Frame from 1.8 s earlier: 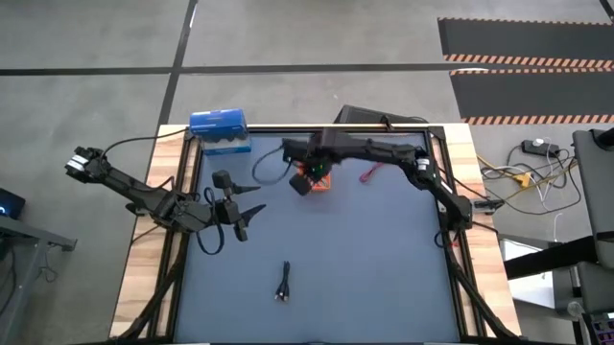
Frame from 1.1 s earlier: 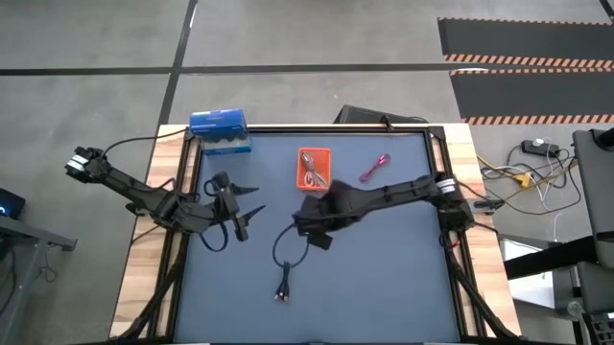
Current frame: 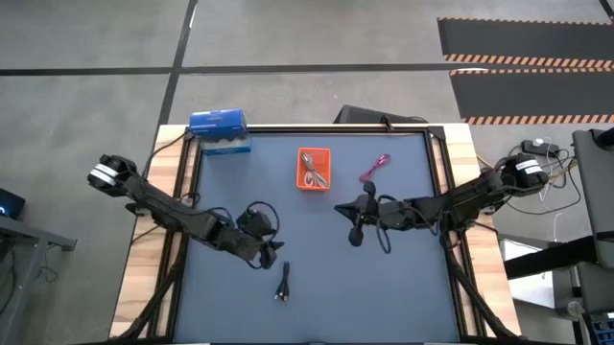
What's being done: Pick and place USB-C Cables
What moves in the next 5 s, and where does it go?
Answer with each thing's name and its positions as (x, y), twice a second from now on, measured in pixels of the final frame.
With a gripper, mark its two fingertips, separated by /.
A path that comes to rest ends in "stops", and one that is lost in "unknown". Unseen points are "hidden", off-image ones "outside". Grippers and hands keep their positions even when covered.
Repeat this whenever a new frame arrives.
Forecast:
black coiled cable: (283, 282) (283, 282) (283, 282) hidden hidden hidden hidden (314, 224) (323, 193) (321, 166) (310, 156)
robot's left gripper: (279, 235)/(285, 245) (267, 248)/(276, 258) (275, 276)/(285, 285) (284, 276)/(293, 286) (283, 275)/(292, 283) (286, 278)/(287, 279) (294, 265)/(295, 266) (315, 228)/(315, 230) (330, 184)/(331, 186) (329, 153)/(330, 155) (315, 148)/(316, 149)
robot's right gripper: (334, 208)/(334, 208) (339, 202)/(339, 202) (343, 201)/(343, 201) (344, 201)/(344, 201) (344, 201)/(344, 201) (344, 201)/(344, 201) (344, 202)/(344, 202) (346, 201)/(346, 201) (348, 201)/(348, 201) (353, 199)/(353, 199) (353, 199)/(353, 199)

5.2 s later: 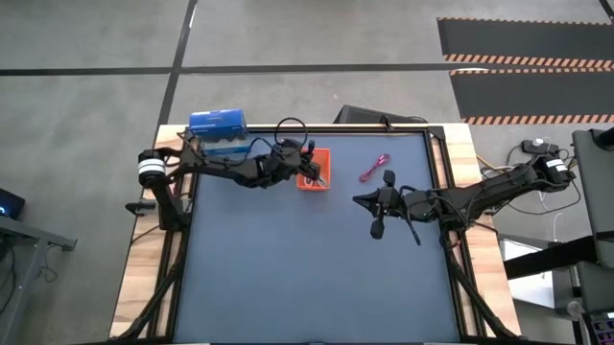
robot's left gripper: (312, 152)/(313, 153) (311, 154)/(313, 155) (311, 155)/(313, 156) (311, 155)/(313, 156) (311, 156)/(314, 157) (310, 156)/(315, 158) (308, 158)/(314, 161) (303, 153)/(309, 157) (304, 152)/(307, 154) (299, 163)/(299, 163) (280, 172)/(280, 172)
robot's right gripper: (353, 199)/(353, 199) (353, 199)/(353, 199) (353, 199)/(353, 199) (353, 199)/(353, 199) (353, 199)/(353, 199) (353, 199)/(353, 199) (353, 200)/(353, 200) (353, 200)/(353, 200) (353, 200)/(353, 200) (347, 200)/(347, 200) (318, 170)/(318, 170)

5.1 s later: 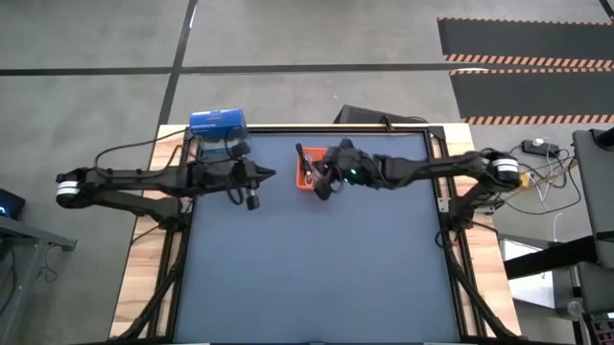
black coiled cable: (304, 161) (304, 161) (304, 161) (304, 161) (308, 159) (315, 155) (321, 151) (325, 154) stops
robot's right gripper: (312, 164)/(312, 164) (299, 148)/(299, 148) (296, 149)/(300, 143) (297, 149)/(302, 141) (297, 149)/(300, 145) (298, 147)/(299, 146) (310, 138)/(310, 137) (316, 143)/(317, 143) (314, 145)/(319, 141) (318, 150)/(319, 148) (318, 150)/(318, 150)

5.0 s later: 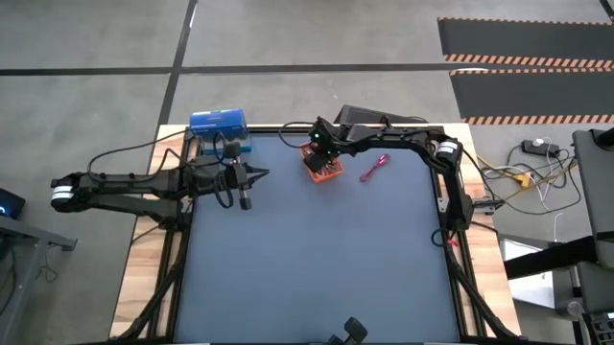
magenta coiled cable: (375, 168) (375, 168) (375, 168) (375, 168) (375, 168) (375, 168) (375, 168) (375, 169) (376, 177) (375, 181) (365, 169)
robot's right gripper: (318, 150)/(318, 150) (318, 146)/(318, 146) (320, 146)/(320, 146) (320, 148)/(326, 144) (353, 163)/(361, 159) (373, 162)/(382, 161) (370, 165)/(378, 166) (372, 169)/(377, 169) (371, 173)/(371, 173) (368, 182)/(368, 182) (367, 171)/(367, 171)

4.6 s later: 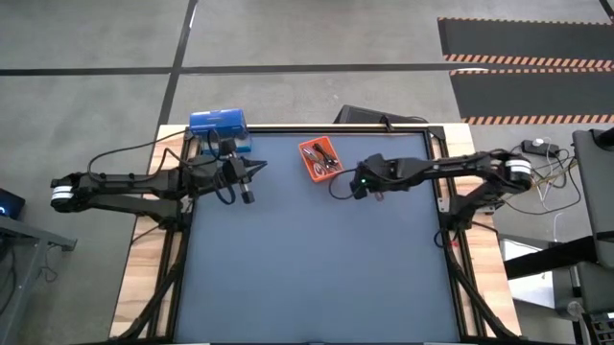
magenta coiled cable: (374, 182) (363, 165) (346, 159) (329, 156) (313, 153) (312, 157) stops
robot's right gripper: (368, 181)/(369, 181) (362, 168)/(363, 167) (339, 160)/(340, 160) (326, 155)/(326, 155) (312, 153)/(312, 153) (311, 154)/(311, 154) (311, 155)/(314, 154) (310, 152)/(314, 150) (314, 154)/(314, 154) stops

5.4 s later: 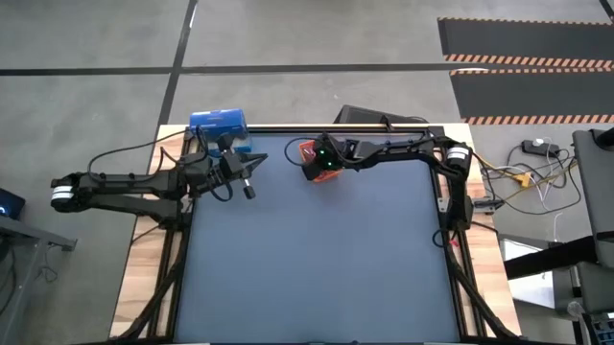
robot's left gripper: (266, 153)/(266, 153) (266, 153)/(266, 153) (266, 153)/(266, 153) (266, 153)/(266, 153) (266, 153)/(266, 154) (266, 153)/(266, 154) (266, 154)/(266, 154) (273, 159)/(273, 159) (285, 164)/(285, 164) (282, 167)/(282, 167) (280, 172)/(280, 172)
robot's right gripper: (314, 161)/(314, 161) (314, 160)/(314, 160) (312, 158)/(312, 158) (315, 167)/(315, 167) (313, 172)/(313, 172) (311, 167)/(311, 167) (321, 161)/(321, 161) (344, 153)/(344, 153) (311, 145)/(311, 145) (332, 151)/(332, 151) (343, 167)/(343, 167)

